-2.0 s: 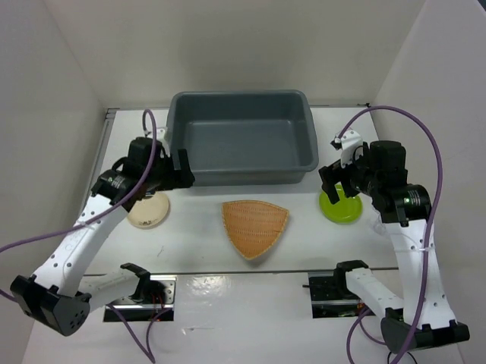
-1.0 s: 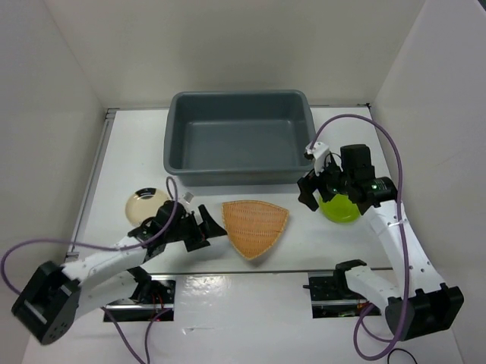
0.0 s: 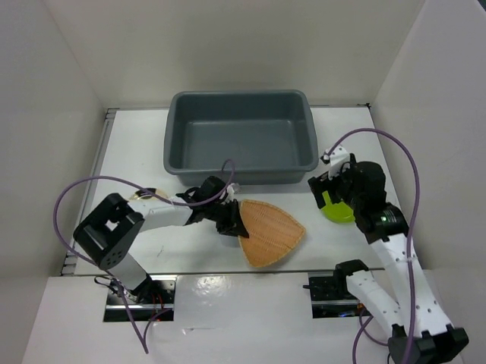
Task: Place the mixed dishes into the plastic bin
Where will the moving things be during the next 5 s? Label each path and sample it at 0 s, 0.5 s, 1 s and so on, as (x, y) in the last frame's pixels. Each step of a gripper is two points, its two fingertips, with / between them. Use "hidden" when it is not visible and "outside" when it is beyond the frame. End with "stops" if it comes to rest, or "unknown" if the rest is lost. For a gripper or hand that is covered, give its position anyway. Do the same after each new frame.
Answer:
triangular wicker tray: (269, 233) (270, 129) (266, 118) (269, 126) (269, 143) stops
robot's left gripper: (248, 236)/(248, 236) (240, 113)/(240, 112) (252, 130)/(252, 129) (255, 137)/(256, 136) (253, 153)/(254, 151) (241, 150)/(255, 136) (192, 109)/(221, 103) (154, 171)/(183, 168) (147, 182)/(176, 176) (147, 188)/(176, 181) (146, 187)/(175, 180)
robot's right gripper: (312, 188)/(336, 172) (341, 192)/(372, 186) (345, 191)/(377, 186) (345, 192)/(377, 187) (345, 192)/(378, 187) (344, 193)/(377, 187) (334, 201)/(355, 183) (327, 220)/(340, 200) (328, 223)/(339, 207) (334, 208)/(334, 208) (341, 180)/(341, 180)

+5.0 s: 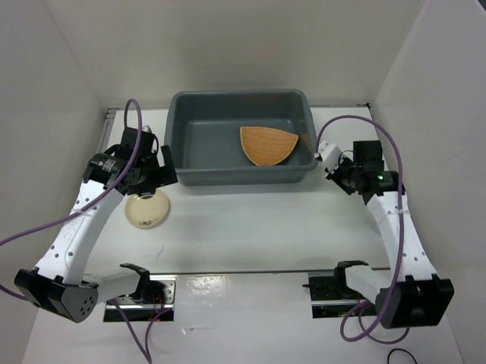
green plate: hidden (318, 140) (281, 138) (271, 140) (270, 143) stops
cream plate with black patch: (147, 208) (147, 208) (147, 208) (147, 208) (147, 208) (147, 208) (148, 206) (143, 187) (147, 134) (243, 92) (267, 128)
robot's left gripper: (146, 187)/(175, 180) (147, 185)/(176, 178) (129, 195)/(158, 185) (136, 218)/(162, 205) (142, 228)/(159, 207) (148, 238)/(149, 212) (151, 230)/(148, 208) (148, 210)/(148, 210) (121, 134)/(121, 134) (233, 105)/(233, 105) (252, 136)/(252, 136)
robot's right gripper: (341, 180)/(341, 180) (303, 141)/(303, 141) (270, 143)/(270, 143) (255, 148)/(260, 140) (271, 158)/(286, 139) (312, 193)/(332, 178) (316, 197)/(339, 182) (316, 199)/(340, 184) (317, 198)/(341, 184) (320, 197)/(344, 183) (324, 195)/(350, 182)

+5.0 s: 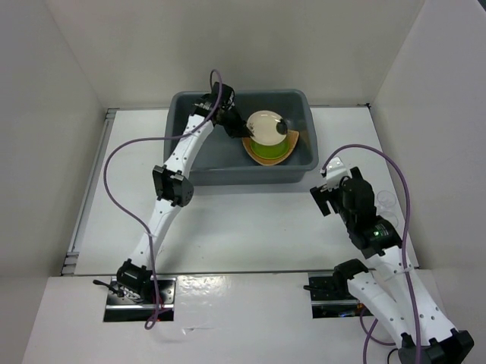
cream plate with black patch: (267, 127) (266, 144) stops
clear plastic cup: (384, 202) (384, 202) (384, 202) hidden hidden hidden hidden hidden (215, 152) stops
robot's left gripper: (252, 136)/(252, 136) (249, 154)/(256, 148) (233, 127)/(253, 116) (149, 162)/(175, 151) (144, 179)/(168, 167) (141, 181)/(164, 167) (120, 194)/(145, 179) (120, 201)/(146, 187) (122, 200)/(148, 187) (119, 201)/(145, 187) (111, 204)/(137, 187)
robot's right gripper: (324, 195)/(350, 182) (324, 196)/(351, 183) (335, 191)/(362, 181) (355, 186)/(381, 177) (360, 203)/(385, 195) (370, 199)/(370, 198) (284, 91)/(286, 89) (219, 149)/(220, 147) (211, 163)/(214, 153) (229, 120)/(244, 99) (356, 177)/(380, 170)

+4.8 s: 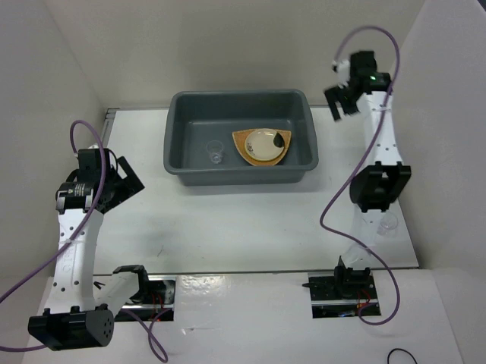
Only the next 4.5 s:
clear plastic cup: (386, 223) hidden hidden hidden hidden hidden hidden (223, 165) stops
robot's left gripper: (113, 203)/(139, 187) (113, 204)/(139, 187) (116, 204)/(142, 188) (116, 204)/(142, 188) (115, 205)/(140, 188) (114, 205)/(139, 189) (114, 205)/(139, 188) (113, 205)/(138, 188) (127, 196)/(150, 180) (157, 196)/(174, 184)
robot's right gripper: (336, 120)/(361, 110) (367, 205)/(392, 201) (368, 218)/(387, 216) (373, 165)/(374, 164) (240, 125)/(241, 124) (223, 165)/(224, 163) (217, 175)/(219, 172) (215, 157)/(226, 137) (300, 145)/(320, 130) (323, 180)/(347, 171)

